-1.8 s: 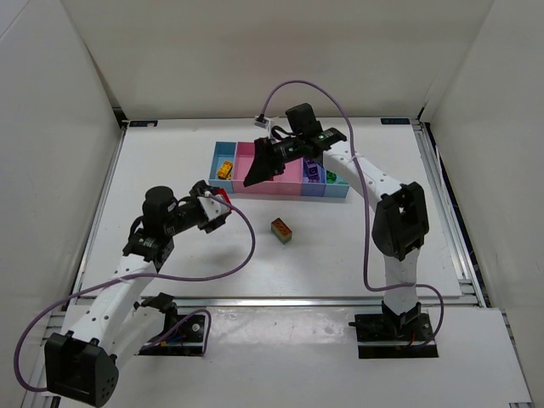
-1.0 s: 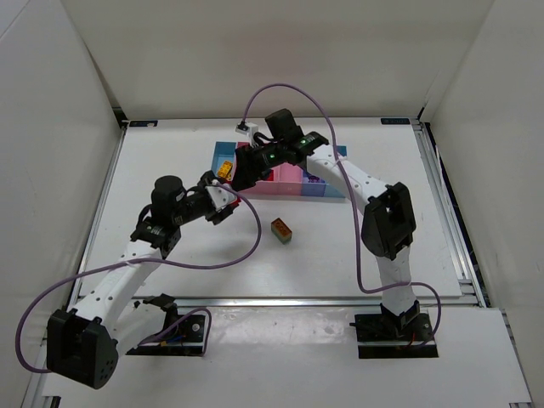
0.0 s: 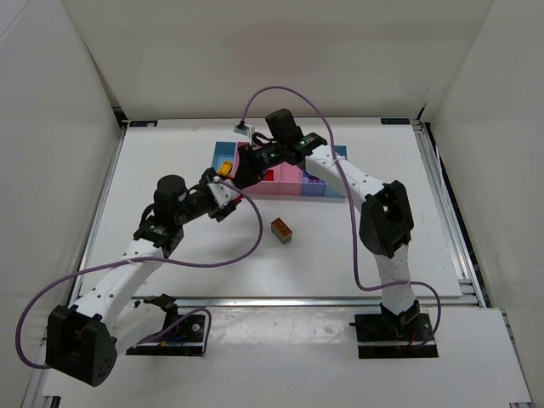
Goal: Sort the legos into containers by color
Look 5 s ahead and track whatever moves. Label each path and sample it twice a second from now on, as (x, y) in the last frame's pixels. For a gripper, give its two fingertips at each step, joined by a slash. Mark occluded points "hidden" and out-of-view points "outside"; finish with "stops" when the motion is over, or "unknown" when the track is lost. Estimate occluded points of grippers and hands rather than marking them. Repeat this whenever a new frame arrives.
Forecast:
red curved lego brick: (233, 195) (259, 178) (260, 174) (251, 175) (247, 175) (247, 173) (247, 176) (242, 179) (246, 159) (259, 166) (265, 172)
red rectangular lego brick: (235, 188) (261, 171) (263, 167) (253, 168) (250, 169) (249, 166) (256, 164) (293, 147) (302, 153) (301, 155) (274, 157)
robot's left gripper: (228, 177)/(241, 198) (223, 188)/(242, 211) (221, 182)/(231, 178) (229, 164)/(234, 165) (234, 164)/(240, 166) (242, 169)/(246, 171) (243, 170)/(245, 171) (241, 180)/(243, 182) (244, 153)/(250, 154) (251, 163)/(260, 163) (238, 146)/(254, 144)
robot's right gripper: (230, 190)/(233, 188) (268, 169)/(270, 169) (262, 169)/(261, 169) (251, 172)/(250, 173) (248, 171)/(248, 172) (246, 168)/(246, 169) (249, 168)/(247, 169) (292, 145)/(291, 146) (299, 154)/(300, 153) (302, 154)/(305, 152) (278, 150)/(282, 148)

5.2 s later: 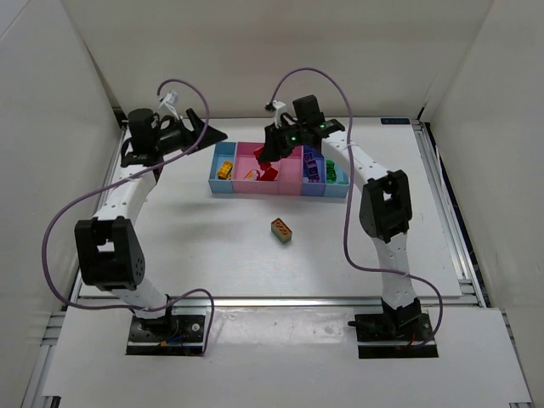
red rectangular lego brick: (262, 158) (254, 162) (246, 164) stops
brown lego plate: (281, 228) (281, 228) (281, 228) (281, 228) (281, 228) (281, 228) (281, 228) (281, 228) (279, 226) (274, 208) (266, 184)
green lego plate: (281, 230) (281, 230) (281, 230) (281, 230) (281, 230) (281, 230) (281, 230) (281, 230) (279, 228) (272, 211) (263, 187)
brown lego plate: (281, 232) (281, 232) (281, 232) (281, 232) (281, 232) (281, 232) (281, 232) (281, 232) (278, 230) (270, 213) (260, 188)
purple and green lego stack: (281, 235) (281, 235) (281, 235) (281, 235) (281, 235) (281, 235) (281, 235) (281, 235) (277, 233) (267, 216) (256, 192)
robot's left gripper: (215, 141)/(227, 136) (208, 153)/(223, 151) (198, 162)/(218, 161) (182, 169)/(206, 169) (179, 177)/(204, 177) (179, 183)/(204, 183) (179, 183)/(204, 184) (179, 183)/(204, 184) (179, 184)/(204, 185) (215, 200)/(228, 209) (228, 200)/(229, 207)
robot's right gripper: (259, 160)/(264, 157) (258, 170)/(268, 162) (275, 191)/(282, 180) (291, 231)/(301, 223) (283, 231)/(296, 224) (272, 232)/(285, 222) (276, 230)/(287, 220) (276, 232)/(286, 223) (278, 231)/(284, 226) (273, 201)/(277, 199) (264, 184)/(264, 184)

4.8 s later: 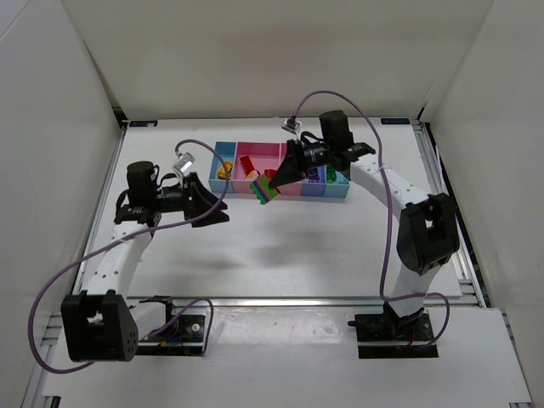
brown lego plate: (270, 184) (258, 183) (250, 184) (246, 185) (246, 185) (259, 177) (276, 170) (289, 170) (290, 173) stops
green lego plate: (267, 187) (255, 186) (247, 187) (244, 188) (244, 187) (241, 192) (239, 194) (237, 194) (235, 193) (236, 192) (241, 188)
brown lego plate: (264, 189) (253, 188) (244, 189) (241, 190) (241, 190) (239, 195) (237, 196) (234, 197) (233, 196) (233, 195) (239, 190)
purple and green lego stack: (260, 192) (248, 191) (239, 193) (236, 195) (237, 194) (235, 199) (233, 201) (231, 201) (230, 200) (230, 199) (235, 195)
robot's left gripper: (227, 206)/(229, 216) (228, 189)/(228, 197) (228, 185)/(229, 193) (239, 185)/(238, 195) (241, 189)/(240, 193) (241, 200)/(240, 204) (237, 200)/(237, 203) (235, 195)/(234, 199) (233, 194)/(233, 198) (234, 194)/(233, 198) (239, 187)/(238, 192)
robot's right gripper: (268, 184)/(269, 185) (258, 183)/(258, 184) (248, 184)/(247, 184) (242, 185)/(242, 186) (243, 183)/(242, 183) (265, 170)/(265, 170) (278, 165)/(283, 164) (286, 171)/(293, 170) (283, 169)/(297, 167) (276, 158)/(277, 155) (257, 183)/(252, 179)

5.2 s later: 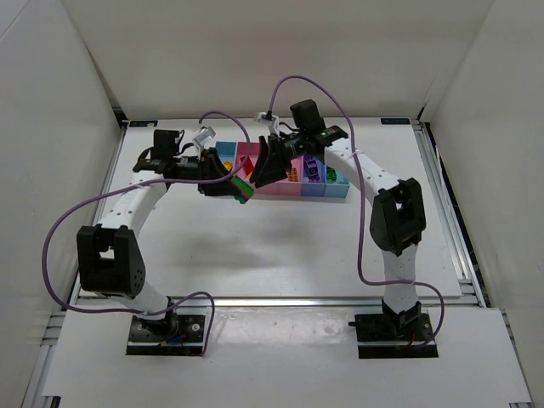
green lego plate: (243, 186) (246, 187) (246, 187) (248, 188) (269, 208) (284, 234) (290, 249) (290, 249) (290, 249) (292, 247) hidden
brown lego plate: (241, 189) (243, 190) (243, 190) (243, 191) (244, 195) (238, 193) (230, 191) (223, 191) stops
purple and green lego stack: (237, 193) (240, 194) (240, 194) (240, 195) (241, 199) (234, 198) (227, 196) (220, 196) stops
robot's left gripper: (242, 186)/(241, 191) (245, 187)/(244, 192) (245, 187)/(244, 192) (245, 187)/(244, 192) (245, 194)/(244, 199) (243, 195)/(243, 200) (228, 187)/(229, 192) (224, 189)/(225, 194) stops
robot's right gripper: (254, 185)/(249, 180) (249, 188)/(244, 184) (242, 191)/(240, 188) (243, 189)/(242, 187) (263, 172)/(263, 172) (279, 189)/(280, 184) (298, 267)/(302, 248) (295, 252)/(305, 234) (288, 254)/(296, 236) (286, 247)/(289, 239) (285, 184)/(291, 178)

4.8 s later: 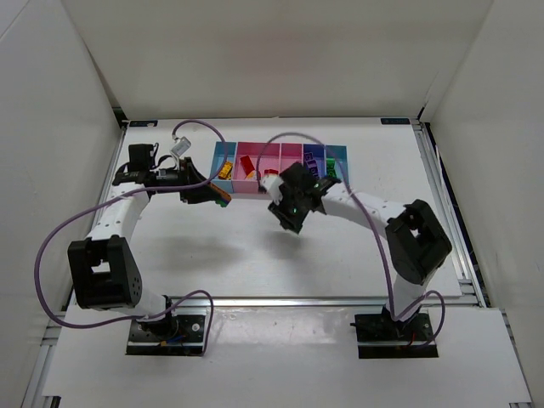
green lego plate: hidden (333, 152) (336, 164) (335, 173) stops
brown lego plate: (220, 192) (223, 185) (224, 183) (224, 183) (228, 184) (233, 184) (236, 183) (239, 182) (239, 181) (239, 182) (241, 187)
purple and green lego stack: (218, 197) (221, 190) (221, 188) (221, 188) (224, 189) (230, 189) (233, 188) (235, 187) (235, 187) (237, 188) (240, 194)
robot's left gripper: (220, 190)/(221, 195) (223, 182)/(224, 187) (224, 181)/(225, 185) (224, 181)/(225, 185) (228, 182)/(228, 187) (234, 182)/(234, 188) (238, 180)/(238, 186) (240, 179)/(239, 185) (241, 179)/(241, 185) (242, 182)/(241, 188) (242, 188)/(241, 194)
robot's right gripper: (285, 227)/(289, 220) (323, 148)/(331, 145) (329, 161)/(337, 160) (321, 162)/(334, 160) (277, 176)/(277, 169) (257, 187)/(252, 176) (250, 193)/(245, 182) (245, 191)/(242, 182) (242, 190)/(241, 187) (242, 190)/(242, 187) (244, 194)/(244, 191)

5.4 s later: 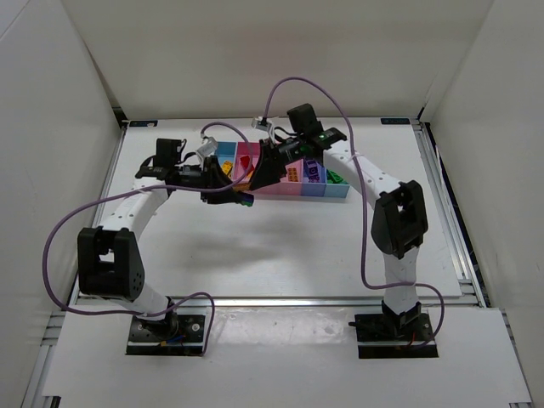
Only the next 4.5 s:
brown lego plate: (242, 186) (265, 170) (295, 163) (294, 161) (293, 164) (294, 167) (294, 170) hidden (294, 173) (294, 173)
robot's left gripper: (242, 193)/(242, 199) (244, 200)/(244, 205) (244, 201)/(243, 206) (245, 199)/(244, 204) (244, 198)/(243, 203) (244, 198)/(243, 203) (244, 199)/(243, 204) (247, 192)/(246, 198) (251, 188)/(250, 193) (251, 186)/(250, 191)
robot's right gripper: (250, 187)/(249, 183) (269, 170)/(269, 166) (308, 161)/(311, 157) (297, 163)/(303, 160) (296, 163)/(302, 159) (289, 166)/(300, 159) (292, 156)/(295, 146) (271, 182)/(266, 172) (262, 192)/(259, 182) (257, 196)/(256, 187)

